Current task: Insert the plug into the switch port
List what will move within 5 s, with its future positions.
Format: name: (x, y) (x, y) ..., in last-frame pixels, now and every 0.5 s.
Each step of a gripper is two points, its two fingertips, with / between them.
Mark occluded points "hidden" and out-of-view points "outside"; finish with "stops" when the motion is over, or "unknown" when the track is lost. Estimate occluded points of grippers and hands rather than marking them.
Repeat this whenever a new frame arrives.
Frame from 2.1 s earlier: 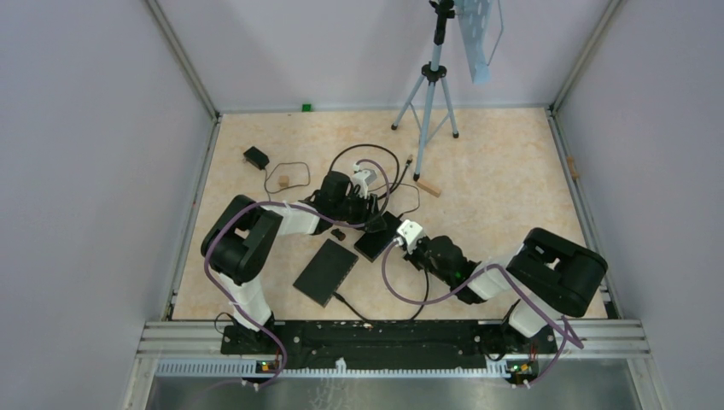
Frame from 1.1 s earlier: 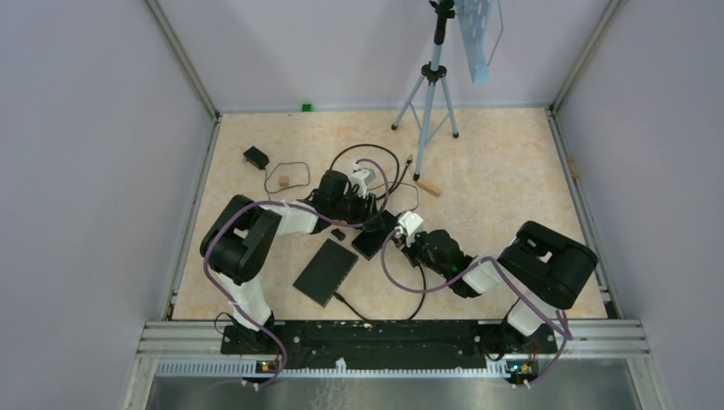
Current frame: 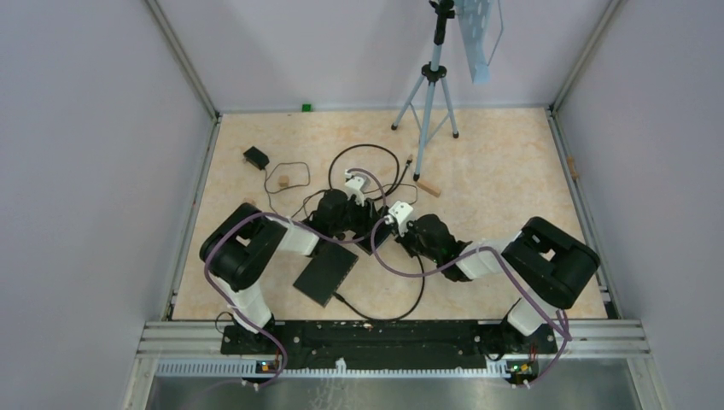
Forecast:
robot's left gripper: (378, 220)/(387, 224) (381, 222)/(395, 228) (381, 227)/(394, 234) (377, 232)/(387, 236) (385, 231)/(393, 236) (374, 220)/(387, 227) (363, 189)/(381, 199) (356, 165)/(378, 173) (370, 176)/(389, 190) (380, 182)/(394, 200) (380, 181)/(394, 196)
robot's right gripper: (395, 234)/(396, 233) (398, 240)/(399, 238) (405, 245)/(405, 244) (405, 247)/(406, 246) (403, 248)/(404, 247) (397, 248)/(404, 236) (419, 221)/(435, 213) (431, 209)/(451, 205) (433, 219)/(452, 215) (435, 226)/(453, 222) (432, 225)/(450, 222)

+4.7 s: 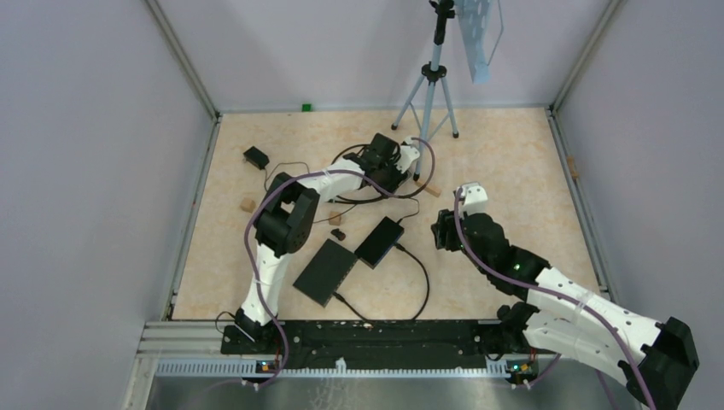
black ethernet cable with teal-banded plugs: (368, 176) (367, 175) (362, 174) (347, 167) (333, 143) (343, 110) (343, 106) (335, 117) (334, 118) (335, 132) (345, 149)
robot's left gripper: (382, 182)/(392, 193) (383, 185)/(392, 196) (388, 192)/(388, 192) (367, 180)/(367, 180) (346, 122)/(346, 122) (333, 77)/(333, 77) (327, 76)/(327, 76) (321, 80)/(321, 80) (309, 81)/(309, 81) (322, 112)/(322, 112) (332, 124)/(332, 124)
robot's right gripper: (434, 225)/(451, 221) (431, 226)/(448, 222) (430, 226)/(447, 222) (431, 225)/(447, 221) (431, 222)/(448, 218) (395, 202)/(414, 194) (367, 164)/(385, 165) (345, 159)/(354, 159) (346, 160)/(346, 160) (393, 145)/(393, 145) (376, 201)/(394, 197)

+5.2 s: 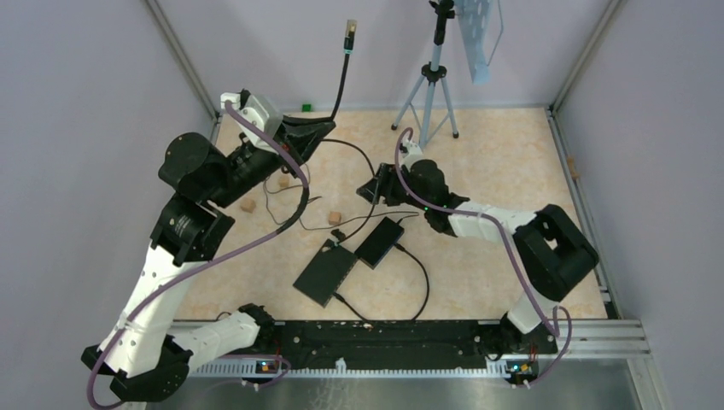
black ethernet cable with teal-banded plugs: (347, 143) (346, 134) (381, 136) (427, 203) (454, 253) (450, 258) (443, 253) (439, 248) (442, 245) (462, 230) (469, 194)
robot's left gripper: (332, 120)/(332, 120) (326, 113)/(326, 113) (334, 148)/(334, 148) (400, 235)/(400, 235) (417, 257)/(417, 257) (413, 260)/(413, 260) (404, 261)/(404, 261) (406, 255)/(406, 255) (414, 236)/(401, 260) (409, 197)/(414, 236) (407, 182)/(428, 190)
robot's right gripper: (358, 190)/(374, 190) (352, 184)/(353, 184) (405, 163)/(405, 163) (508, 194)/(514, 196) (515, 175)/(551, 185) (471, 177)/(501, 169) (436, 246)/(449, 241) (422, 278)/(431, 275) (421, 263)/(423, 262) (432, 223)/(434, 223) (447, 213)/(450, 211)

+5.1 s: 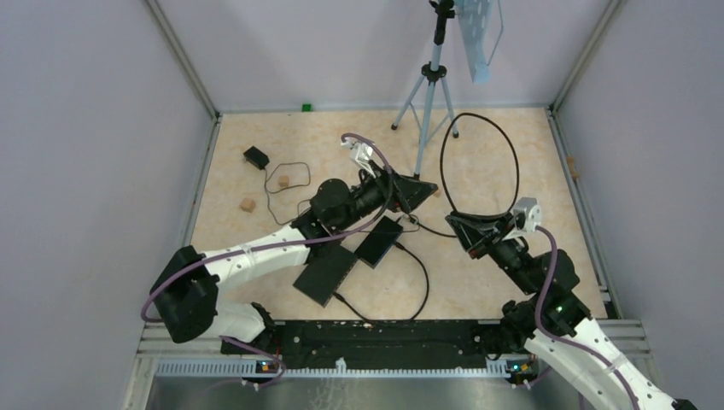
black ethernet cable with teal-banded plugs: (471, 183) (472, 183) (468, 188) (472, 192) (464, 209) (458, 226) (456, 238) (458, 236) (467, 226) (470, 232) (471, 232)
robot's left gripper: (420, 179)/(436, 184) (437, 186)/(446, 190) (439, 185)/(448, 192) (452, 190)/(452, 190) (437, 204)/(437, 204) (427, 214)/(427, 214) (424, 221)/(424, 221) (412, 186)/(421, 221) (382, 172)/(388, 223) (406, 198)/(401, 238) (414, 207)/(408, 238)
robot's right gripper: (447, 214)/(450, 211) (447, 215)/(449, 212) (445, 216)/(448, 213) (433, 228)/(445, 213) (448, 215)/(462, 191) (441, 205)/(445, 183) (434, 199)/(434, 193) (449, 188)/(450, 186) (487, 175)/(488, 174) (504, 177)/(505, 176) (506, 174)/(508, 173)

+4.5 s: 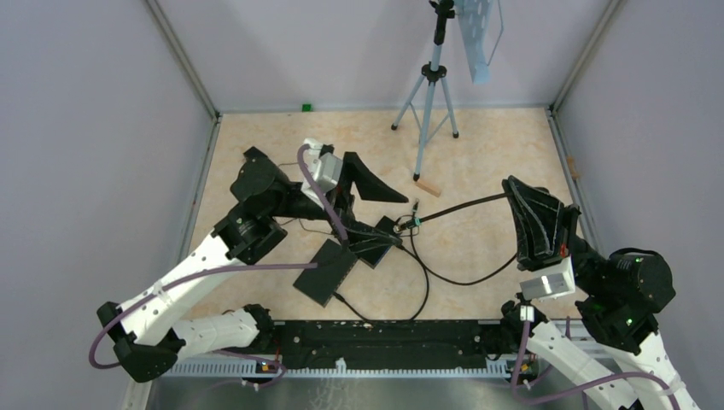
black ethernet cable with teal-banded plugs: (471, 232) (471, 232) (471, 232) (462, 238) (455, 243) (454, 245) (455, 253) (457, 264) (458, 273) (460, 272) (464, 267)
robot's left gripper: (407, 200)/(402, 238) (413, 207)/(408, 238) (412, 214)/(411, 224) (405, 196)/(406, 200) (406, 203)/(406, 207) (403, 211)/(404, 215) (401, 205)/(403, 225) (336, 184)/(359, 201) (344, 199)/(364, 206) (376, 219)/(393, 232) (406, 225)/(419, 235)
robot's right gripper: (504, 177)/(505, 176) (506, 174)/(508, 173) (503, 173)/(504, 172) (480, 181)/(493, 165) (427, 216)/(429, 196) (414, 213)/(414, 199) (411, 214)/(411, 212) (420, 220)/(421, 218) (422, 228)/(423, 227) (433, 229)/(435, 229) (460, 206)/(461, 206)

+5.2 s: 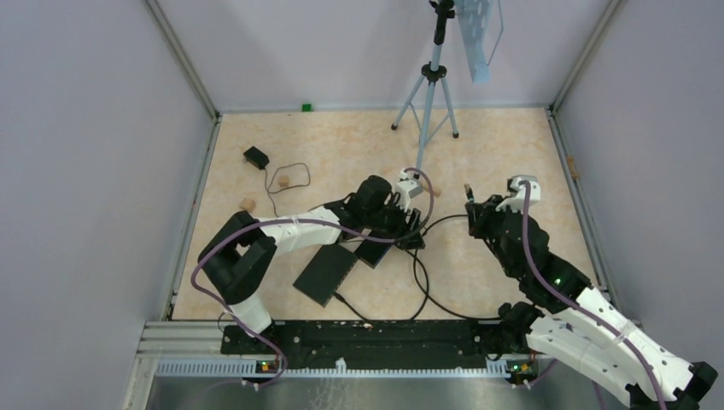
black ethernet cable with teal-banded plugs: (466, 265) (468, 263) (467, 263) (455, 268) (441, 274) (425, 280) (408, 285) (394, 288) (377, 283) (383, 284) (391, 285)
robot's left gripper: (413, 236)/(425, 246) (418, 256)/(432, 264) (413, 252)/(429, 259) (414, 248)/(414, 248) (380, 258)/(380, 258) (344, 272)/(344, 272) (326, 288)/(326, 288) (307, 301)/(307, 301) (292, 284)/(292, 284) (291, 301)/(309, 281) (316, 251)/(336, 245)
robot's right gripper: (469, 203)/(470, 203) (474, 199)/(476, 200) (478, 200)/(479, 200) (479, 200)/(481, 200) (475, 198)/(477, 198) (463, 197)/(464, 197) (459, 199)/(460, 199) (452, 203)/(453, 202) (442, 207)/(443, 207) (439, 208)/(440, 207) (419, 239)/(420, 238)

